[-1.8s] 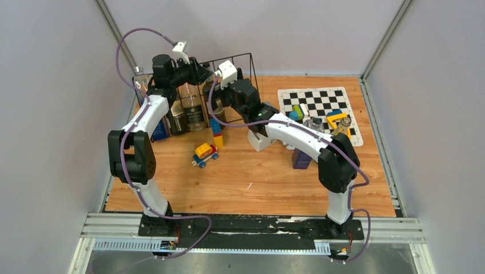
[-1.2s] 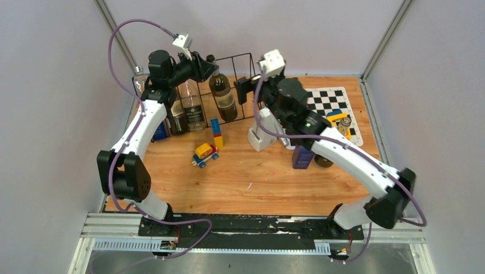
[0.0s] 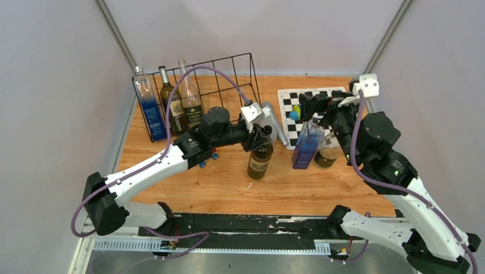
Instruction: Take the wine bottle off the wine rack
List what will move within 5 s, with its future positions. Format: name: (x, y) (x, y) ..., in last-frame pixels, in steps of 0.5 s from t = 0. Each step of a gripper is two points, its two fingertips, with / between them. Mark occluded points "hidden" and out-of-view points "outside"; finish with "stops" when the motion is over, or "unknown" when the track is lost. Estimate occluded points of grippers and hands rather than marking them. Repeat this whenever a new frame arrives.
dark wine bottle with cream label: (261, 156) (274, 147) (283, 144) stops
robot's left gripper: (267, 132)/(270, 138) (282, 126)/(285, 132) (292, 121)/(295, 127) (293, 121)/(298, 130) (288, 113)/(300, 132) (285, 110)/(297, 131) (242, 97)/(260, 111) (176, 75)/(198, 73) (180, 76)/(197, 73) (180, 75)/(193, 72) (182, 76)/(191, 75)
robot's right gripper: (301, 94)/(332, 91) (312, 96)/(344, 94) (315, 98)/(346, 96) (315, 98)/(346, 96) (314, 99)/(346, 97) (313, 99)/(345, 96) (297, 95)/(328, 90) (279, 103)/(308, 95) (284, 106)/(312, 99) (285, 108)/(313, 102) (285, 111)/(313, 104)

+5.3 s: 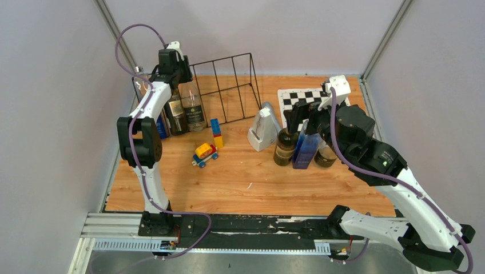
clear glass wine bottle: (192, 103) (191, 104) (192, 109) (190, 105) (194, 96) (203, 92) (225, 110) (244, 137) (259, 146) (263, 150) (264, 150)
robot's left gripper: (182, 76)/(191, 75) (182, 77)/(190, 76) (184, 82)/(192, 83) (183, 81)/(191, 82) (188, 70)/(197, 72) (199, 60)/(208, 64) (229, 82)/(237, 88) (249, 117)/(255, 124) (265, 125)/(271, 133) (271, 129)/(276, 137) (272, 129)/(277, 136)
robot's right gripper: (285, 111)/(313, 104) (284, 112)/(312, 105) (283, 114)/(310, 107) (282, 114)/(310, 107) (282, 114)/(310, 107) (284, 113)/(311, 106) (290, 106)/(319, 102) (294, 103)/(324, 100) (301, 102)/(331, 100) stops

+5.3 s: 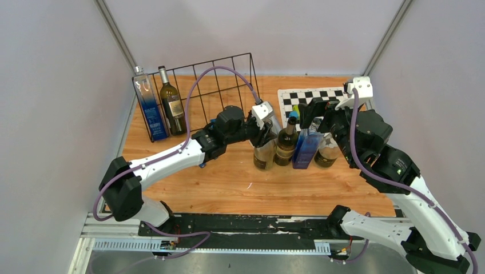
robot's left gripper: (272, 129)/(277, 136) (272, 118)/(283, 136) (266, 103)/(281, 122) (215, 76)/(237, 85) (156, 77)/(179, 72) (153, 75)/(170, 71) (158, 80)/(170, 77) (161, 79)/(169, 78) (163, 79)/(168, 78) (162, 79)/(168, 78) (161, 85)/(167, 84)
robot's right gripper: (300, 105)/(330, 102) (300, 105)/(329, 102) (299, 105)/(329, 102) (295, 107)/(325, 103) (274, 107)/(302, 102) (251, 106)/(276, 98) (250, 111)/(274, 103) (253, 114)/(277, 106) (253, 114)/(277, 106) stops

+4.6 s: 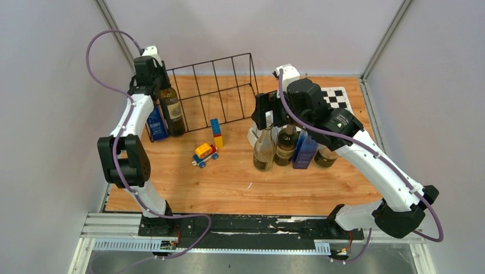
olive green wine bottle: (171, 107) (173, 112) (176, 113) (192, 108) (221, 117) (237, 140) (238, 148) (240, 138) (243, 135) (246, 137) (247, 139)
robot's left gripper: (161, 80)/(167, 79) (162, 87)/(168, 87) (163, 84)/(169, 85) (189, 80)/(194, 82) (221, 89)/(226, 94) (243, 112)/(247, 117) (243, 128)/(247, 133) (243, 115)/(248, 120) (244, 115)/(249, 119) (248, 117)/(253, 121) (242, 112)/(255, 122)
robot's right gripper: (253, 116)/(278, 107) (254, 118)/(278, 110) (256, 118)/(280, 109) (262, 113)/(287, 105) (269, 105)/(295, 98) (272, 103)/(299, 97) (275, 104)/(302, 98) (276, 105)/(303, 99) (273, 106)/(299, 100) stops

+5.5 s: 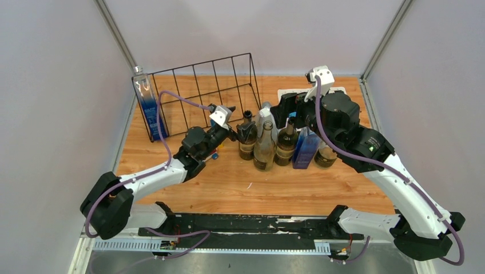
square blue glass bottle: (150, 107) (150, 107) (150, 107) (150, 107) (150, 107) (150, 107) (150, 107) (150, 107) (148, 107) (153, 107) (190, 112)
robot's left gripper: (236, 108)/(254, 121) (221, 82)/(244, 97) (148, 74)/(173, 71) (120, 88)/(142, 78) (128, 90)/(149, 82) (132, 92)/(150, 87) (134, 91)/(151, 86) (136, 90)/(150, 86) (132, 92)/(147, 87) (131, 91)/(148, 87) (181, 89)/(197, 93)
robot's right gripper: (272, 108)/(298, 101) (272, 108)/(298, 101) (270, 110)/(297, 102) (268, 116)/(294, 108) (270, 121)/(295, 113) (270, 121)/(295, 113) (271, 122)/(296, 114) (272, 122)/(298, 114) (274, 122)/(299, 114) (274, 122)/(300, 114) (275, 118)/(301, 110)

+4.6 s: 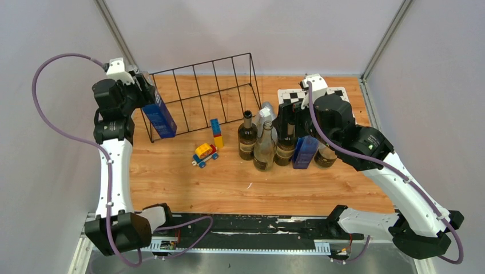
square blue glass bottle: (155, 107) (204, 114) (225, 142) (249, 163) (279, 177) (291, 168) (290, 162) (289, 159) stops
robot's left gripper: (137, 90)/(154, 87) (195, 96)/(210, 103) (223, 124)/(236, 135) (248, 145)/(257, 160) (283, 159)/(289, 175) (294, 154)/(301, 170) (291, 145)/(299, 160) (290, 142)/(298, 158) (289, 141)/(298, 157) (290, 133)/(302, 153) (291, 128)/(305, 150)
robot's right gripper: (274, 122)/(300, 113) (275, 118)/(301, 109) (276, 116)/(303, 108) (290, 94)/(319, 90) (296, 91)/(325, 87) (298, 92)/(328, 88) (296, 94)/(326, 90) stops

